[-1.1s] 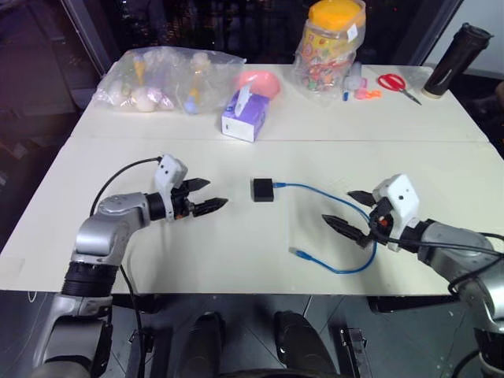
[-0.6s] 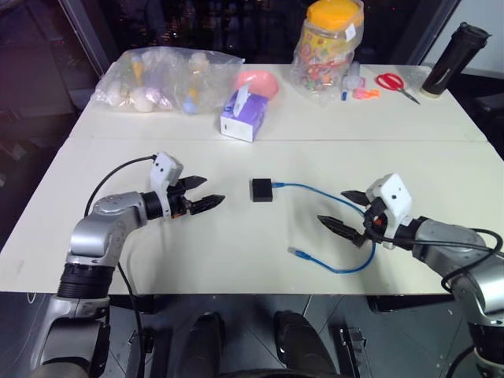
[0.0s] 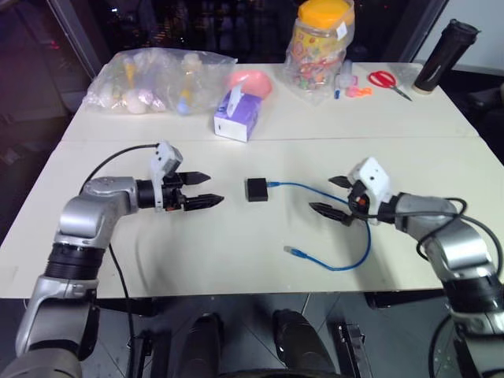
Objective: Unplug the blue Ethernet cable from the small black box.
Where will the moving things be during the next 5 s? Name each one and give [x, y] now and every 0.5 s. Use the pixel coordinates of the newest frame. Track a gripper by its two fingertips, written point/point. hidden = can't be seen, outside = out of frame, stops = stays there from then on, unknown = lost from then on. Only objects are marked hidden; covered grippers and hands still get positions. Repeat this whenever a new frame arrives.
small black box: [257, 190] [253, 190] [249, 190] [260, 146] [254, 143] [250, 146] [255, 127] [269, 131] [269, 131] stops
blue Ethernet cable: [327, 227] [324, 227] [324, 227] [324, 200] [321, 198] [317, 198] [322, 185] [334, 187] [342, 194] [353, 202] [364, 209]
left gripper: [211, 177]/[224, 198] [205, 172]/[219, 191] [196, 171]/[214, 188] [231, 139]/[242, 150] [253, 134]/[258, 139] [255, 137]/[259, 141] [257, 120]/[261, 115] [269, 124]/[274, 119] [271, 123]/[274, 121] [273, 123]/[271, 125] [275, 123]/[269, 128]
right gripper: [328, 180]/[309, 204] [283, 174]/[273, 195] [264, 184]/[261, 190] [276, 138]/[275, 144] [271, 135]/[269, 141] [271, 129]/[265, 159] [287, 121]/[290, 138] [290, 119]/[293, 126] [307, 122]/[309, 129] [333, 127]/[333, 134] [359, 133]/[358, 139]

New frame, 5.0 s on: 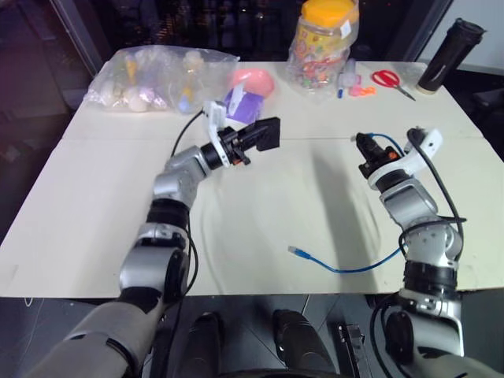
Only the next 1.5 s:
small black box: [268, 135] [284, 162] [283, 175] [279, 179]
blue Ethernet cable: [364, 209] [362, 219] stops
left gripper: [275, 123]/[269, 128] [291, 152]/[291, 161] [285, 162]/[293, 173] [261, 155]/[279, 176]
right gripper: [359, 133]/[358, 139] [368, 149]/[357, 154] [371, 158]/[332, 162] [376, 165]/[335, 169]

